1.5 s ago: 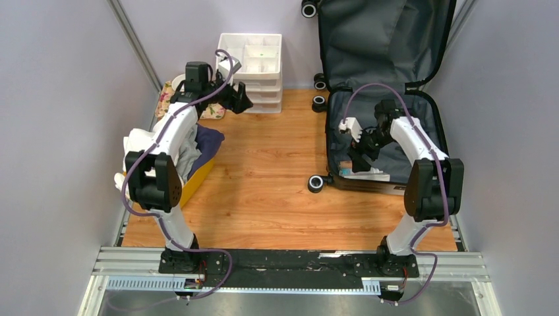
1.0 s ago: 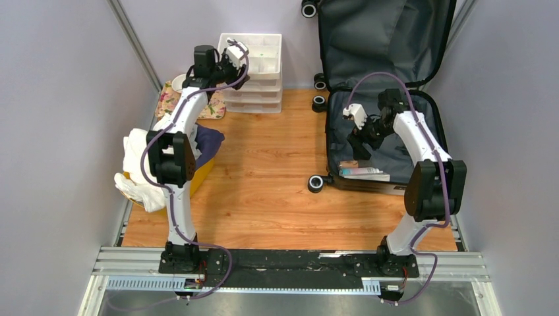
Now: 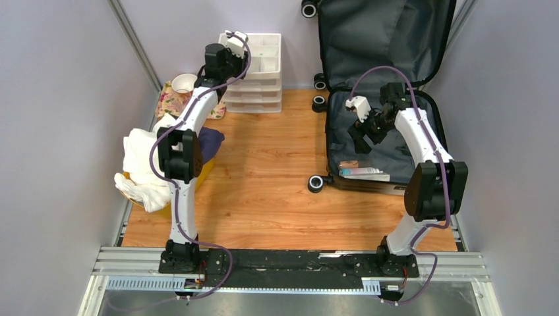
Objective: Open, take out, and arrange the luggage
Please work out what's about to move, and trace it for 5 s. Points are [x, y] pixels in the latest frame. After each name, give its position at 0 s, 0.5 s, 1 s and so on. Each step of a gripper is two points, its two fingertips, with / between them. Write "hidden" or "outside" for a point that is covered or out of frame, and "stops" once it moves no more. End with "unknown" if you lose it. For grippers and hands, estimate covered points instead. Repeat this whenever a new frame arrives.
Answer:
white plastic drawer organizer: [251, 73] [260, 90] [269, 107] [277, 121] stops
beige bottle with grey cap: [355, 164] [355, 164] [355, 164] [355, 164] [355, 164] [359, 155] [367, 139] [368, 143] [369, 146] [364, 140] [353, 129]
robot's left gripper: [243, 62]/[249, 64] [246, 79]/[246, 79] [265, 112]/[265, 112] [253, 99]/[263, 106] [250, 93]/[260, 100] [252, 90]/[261, 96] [256, 75]/[264, 83] [257, 88]/[265, 95] [257, 89]/[264, 96] [261, 74]/[269, 84] [317, 114]/[315, 130]
robot's right gripper: [357, 152]/[369, 137] [358, 149]/[371, 135] [362, 154]/[374, 140] [360, 164]/[364, 152] [354, 170]/[357, 156] [362, 157]/[363, 154] [360, 147]/[368, 140] [361, 144]/[368, 134] [363, 150]/[367, 143] [362, 128]/[366, 125] [348, 107]/[352, 111]

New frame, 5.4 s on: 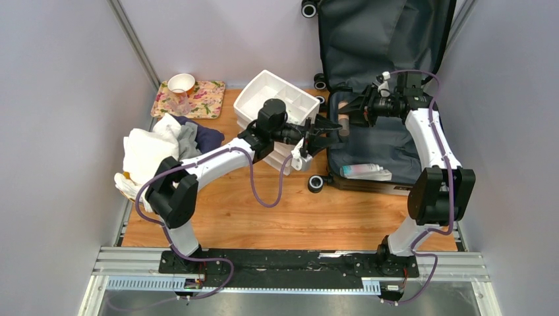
beige bottle with grey cap: [343, 119] [342, 122] [342, 125] [340, 121] hidden [302, 86] [302, 96] stops
white, pink and teal bottle: [362, 169] [362, 169] [362, 169] [362, 169] [362, 169] [362, 169] [362, 169] [362, 170] [363, 169] [365, 165] [364, 145]
robot's left gripper: [341, 128]/[338, 141] [347, 132]/[343, 144] [349, 138]/[349, 139] [349, 110]/[350, 116] [307, 57]/[312, 61] [306, 71]/[310, 75] [305, 85]/[309, 89] [294, 87]/[305, 98] [273, 77]/[287, 88] [266, 77]/[281, 86] [271, 71]/[282, 87]
robot's right gripper: [338, 112]/[340, 118] [334, 116]/[336, 121] [332, 116]/[337, 128] [373, 85]/[378, 101] [382, 87]/[396, 98] [386, 83]/[405, 85] [376, 114]/[393, 109] [370, 152]/[378, 138] [363, 174]/[364, 161] [358, 173]/[358, 167] [367, 143]/[372, 137]

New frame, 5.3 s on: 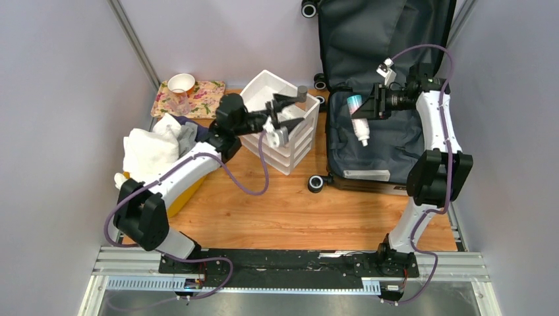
white, pink and teal bottle: [359, 120] [346, 138] [345, 147] [343, 149] [339, 122] [300, 84] [276, 72] [283, 75] [288, 78] [290, 82] [291, 86]
robot's left gripper: [303, 100]/[304, 118] [341, 148]/[336, 161] [350, 150]/[346, 163] [353, 152]/[350, 161] [354, 141]/[353, 153] [279, 33]/[288, 41] [276, 60]/[285, 65] [288, 63]/[296, 70] [290, 65]/[297, 73] [291, 74]/[298, 82] [284, 71]/[297, 84]
robot's right gripper: [353, 117]/[357, 118] [341, 128]/[343, 136] [340, 142]/[342, 150] [337, 143]/[340, 152] [360, 113]/[365, 128] [393, 96]/[415, 99] [385, 117]/[404, 119] [382, 125]/[401, 126] [378, 149]/[393, 145] [379, 164]/[390, 153] [382, 174]/[388, 160]

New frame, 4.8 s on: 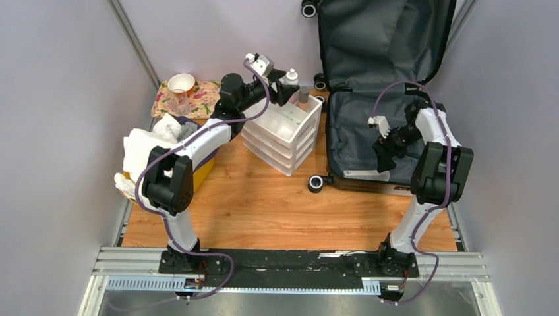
long white box: [367, 175] [367, 175] [359, 167] [355, 147] [359, 111] [346, 76] [314, 89] [310, 87] [304, 89] [298, 84] [272, 72]
robot's left gripper: [288, 74]/[300, 86] [266, 56]/[283, 67] [238, 60]/[259, 68] [232, 63]/[252, 70] [240, 57]/[258, 65] [275, 68]/[284, 82] [305, 79]/[308, 94] [303, 84]/[307, 100] [305, 88]/[308, 103] [308, 91]/[308, 92] [277, 73]/[277, 73]
robot's right gripper: [379, 171]/[387, 158] [379, 177]/[382, 168] [369, 173]/[370, 170] [363, 157]/[365, 154] [363, 125]/[367, 123] [349, 91]/[352, 87] [316, 106]/[317, 100] [312, 102]/[314, 97] [308, 106]/[309, 100] [306, 107]/[307, 101] [315, 101]/[323, 85]

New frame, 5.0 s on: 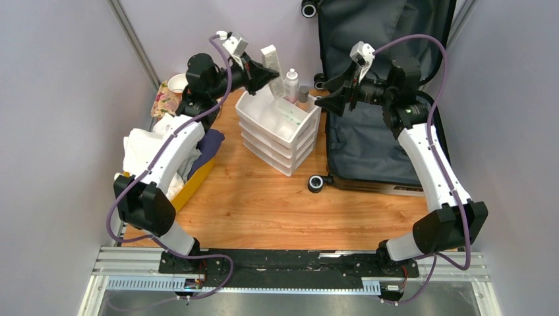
long white box: [273, 72] [260, 76] [257, 85] [258, 91] stops
robot's left gripper: [279, 72]/[279, 72] [260, 74]/[260, 74] [262, 85]/[262, 85] [261, 90]/[261, 90] [253, 93]/[269, 96] [247, 77]/[264, 82] [233, 69]/[253, 74] [231, 68]/[251, 73] stops
robot's right gripper: [315, 101]/[322, 86] [317, 100]/[325, 86] [318, 101]/[326, 88] [318, 99]/[325, 87] [317, 100]/[325, 88] [355, 92]/[367, 87] [394, 176]/[405, 170] [380, 182]/[386, 179] [359, 157]/[367, 154] [360, 141]/[376, 137] [360, 153]/[365, 151]

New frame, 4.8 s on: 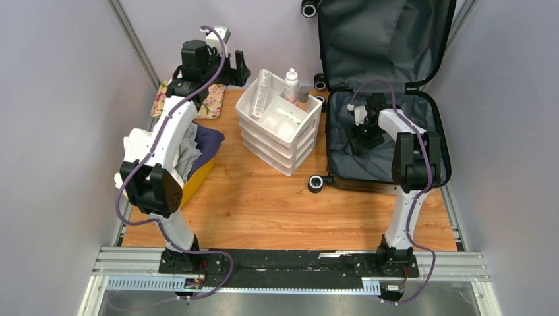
robot's left gripper: [228, 68]/[249, 72] [227, 68]/[248, 72] [231, 73]/[251, 77] [230, 72]/[250, 76] [231, 72]/[251, 76] [233, 77]/[252, 81] [232, 76]/[251, 81] [233, 81]/[252, 86] stops
robot's right gripper: [355, 154]/[369, 149] [363, 151]/[363, 151] [344, 152]/[355, 149] [337, 145]/[341, 144] [354, 140]/[357, 139] [412, 158]/[414, 157] [414, 159]/[416, 159] [407, 158]/[413, 158] [386, 151]/[390, 150] [412, 177]/[415, 176] [358, 172]/[361, 171]

